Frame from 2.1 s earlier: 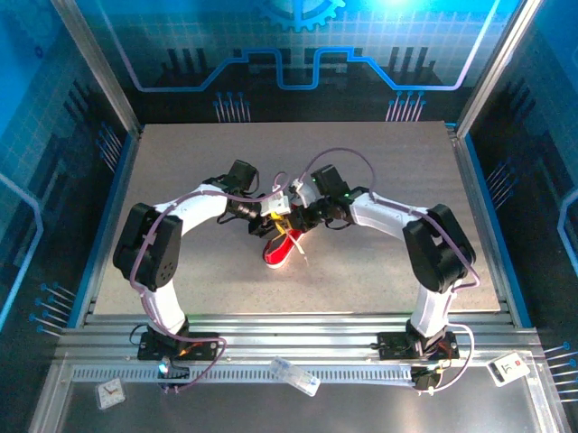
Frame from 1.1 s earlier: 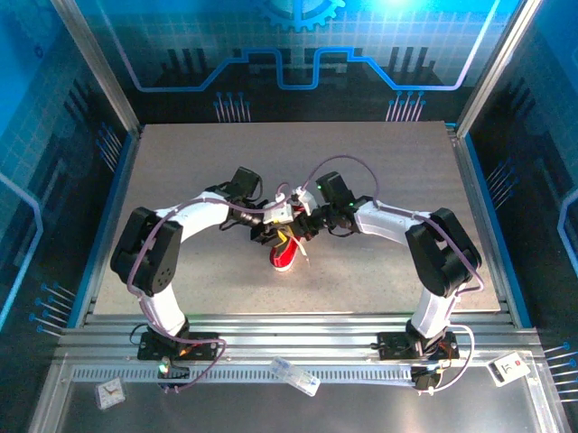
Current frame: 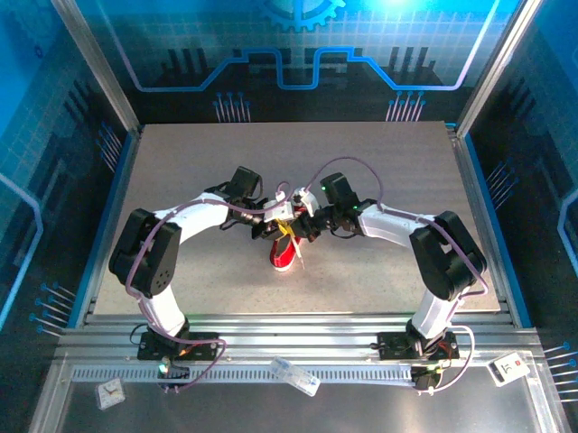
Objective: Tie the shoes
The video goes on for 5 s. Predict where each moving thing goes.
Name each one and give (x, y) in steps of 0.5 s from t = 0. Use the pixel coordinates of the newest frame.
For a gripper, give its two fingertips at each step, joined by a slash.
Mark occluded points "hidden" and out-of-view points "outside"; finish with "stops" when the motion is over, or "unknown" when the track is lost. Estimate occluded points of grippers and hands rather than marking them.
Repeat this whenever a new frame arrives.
robot's left gripper: (285, 225)/(285, 233) (285, 226)/(286, 231) (285, 226)/(286, 228) (285, 229)/(286, 231) (286, 228)/(286, 230) (286, 226)/(287, 228) (286, 226)/(286, 229) (284, 223)/(286, 235) (263, 218)/(268, 234) (266, 231)/(270, 246) (272, 243)/(272, 243)
robot's right gripper: (289, 229)/(289, 229) (288, 230)/(288, 230) (287, 231)/(289, 229) (295, 221)/(300, 219) (292, 228)/(296, 226) (290, 232)/(294, 229) (293, 229)/(293, 229) (295, 227)/(295, 227) stops

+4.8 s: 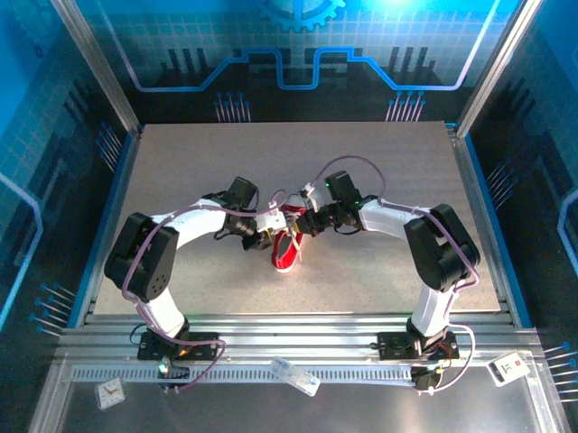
robot's left gripper: (269, 240)/(270, 244) (285, 255)/(285, 255) (294, 253)/(301, 260) (283, 222)/(304, 246) (258, 211)/(284, 216) (279, 213)/(291, 211) (289, 221)/(298, 219) (293, 220)/(293, 220) (282, 228)/(282, 228) (277, 227)/(277, 227) (275, 227)/(281, 226)
robot's right gripper: (295, 226)/(295, 226) (293, 222)/(293, 222) (292, 222)/(293, 221) (295, 211)/(305, 204) (306, 250)/(318, 243) (293, 265)/(306, 260) (290, 267)/(300, 263) (297, 258)/(298, 258) (314, 260)/(314, 260) (315, 263)/(315, 262) (307, 249)/(315, 244)

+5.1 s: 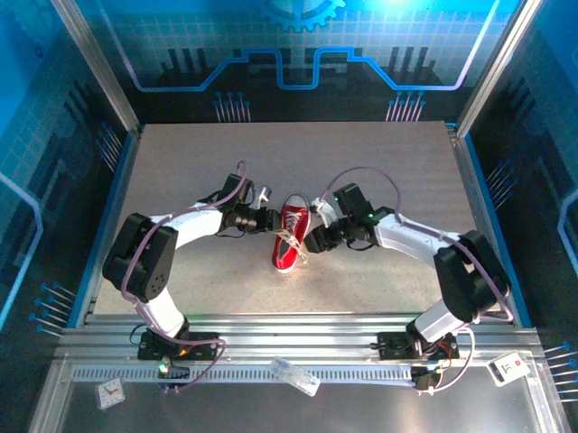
robot's left gripper: (274, 226)/(282, 225) (273, 225)/(282, 223) (271, 227)/(281, 225) (268, 222)/(280, 220) (267, 221)/(279, 219) (266, 221)/(279, 219) (261, 222)/(274, 219) (262, 222)/(273, 218) (264, 223)/(274, 219) (275, 232)/(285, 236) (282, 231)/(291, 240)
robot's right gripper: (305, 244)/(312, 240) (295, 243)/(302, 238) (299, 244)/(301, 243) (302, 242)/(305, 239) (298, 244)/(303, 239) (299, 242)/(299, 242) (304, 241)/(304, 241) (313, 245)/(313, 245) (313, 245)/(313, 245) (310, 246)/(321, 241) (307, 270)/(319, 263)

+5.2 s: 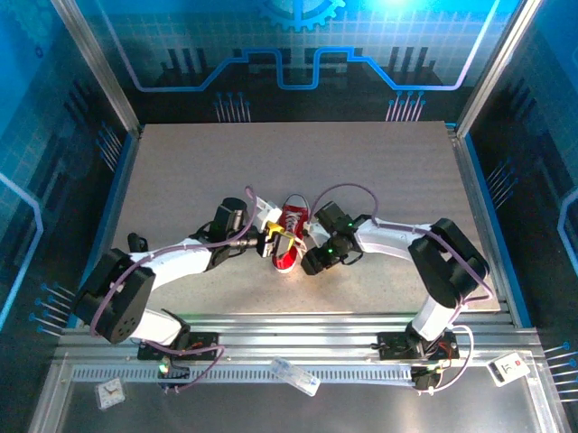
robot's left gripper: (283, 231)/(293, 240) (288, 236)/(290, 238) (286, 224)/(287, 224) (287, 226)/(288, 226) (285, 224)/(285, 224) (280, 230)/(280, 230) (277, 233)/(277, 233) (272, 232)/(279, 235) (267, 226)/(276, 229) (266, 239)/(273, 240) (272, 241)/(274, 240)
robot's right gripper: (306, 269)/(318, 262) (313, 262)/(313, 262) (304, 254)/(309, 251) (301, 258)/(307, 253) (312, 255)/(312, 255) (316, 253)/(317, 253) (318, 254)/(318, 254) (304, 257)/(314, 250) (309, 232)/(316, 229) (306, 229)/(313, 227) (306, 228)/(312, 225)

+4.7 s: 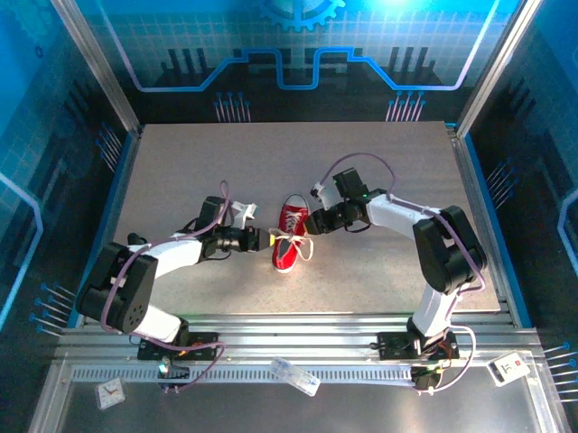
robot's left gripper: (268, 240)/(273, 240) (273, 241)/(273, 241) (262, 241)/(262, 241) (260, 240)/(260, 240) (261, 239)/(261, 239) (261, 238)/(261, 238) (261, 238)/(261, 238) (262, 236)/(262, 236) (263, 233)/(263, 233) (268, 235)/(268, 235) (268, 237)/(268, 237)
robot's right gripper: (305, 228)/(313, 226) (306, 228)/(313, 225) (307, 226)/(313, 223) (307, 239)/(314, 237) (302, 247)/(308, 243) (300, 242)/(304, 240) (306, 238)/(313, 235) (306, 251)/(313, 247) (310, 245)/(310, 245) (298, 253)/(298, 253) (290, 264)/(299, 254)

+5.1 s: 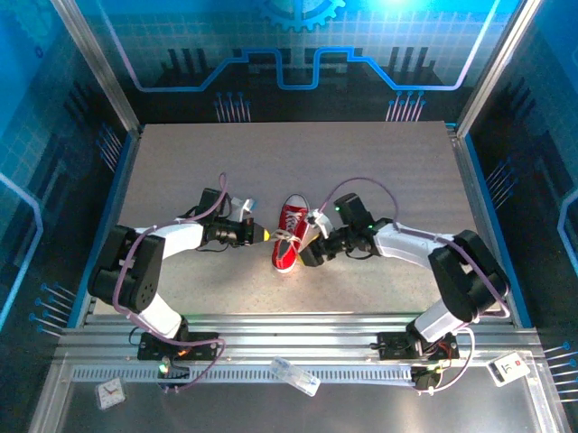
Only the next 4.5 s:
robot's left gripper: (268, 237)/(268, 237) (268, 238)/(268, 238) (268, 238)/(268, 238) (268, 238)/(268, 238) (268, 238)/(268, 238) (263, 232)/(263, 232) (257, 229)/(257, 229) (254, 229)/(254, 229) (247, 229)/(247, 229) (243, 224)/(243, 224)
robot's right gripper: (298, 258)/(307, 249) (313, 247)/(318, 243) (300, 249)/(306, 244) (296, 241)/(302, 236) (297, 242)/(297, 241) (303, 241)/(303, 241) (312, 242)/(312, 242) (314, 241)/(314, 241) (318, 237)/(318, 237) (318, 225)/(318, 225)

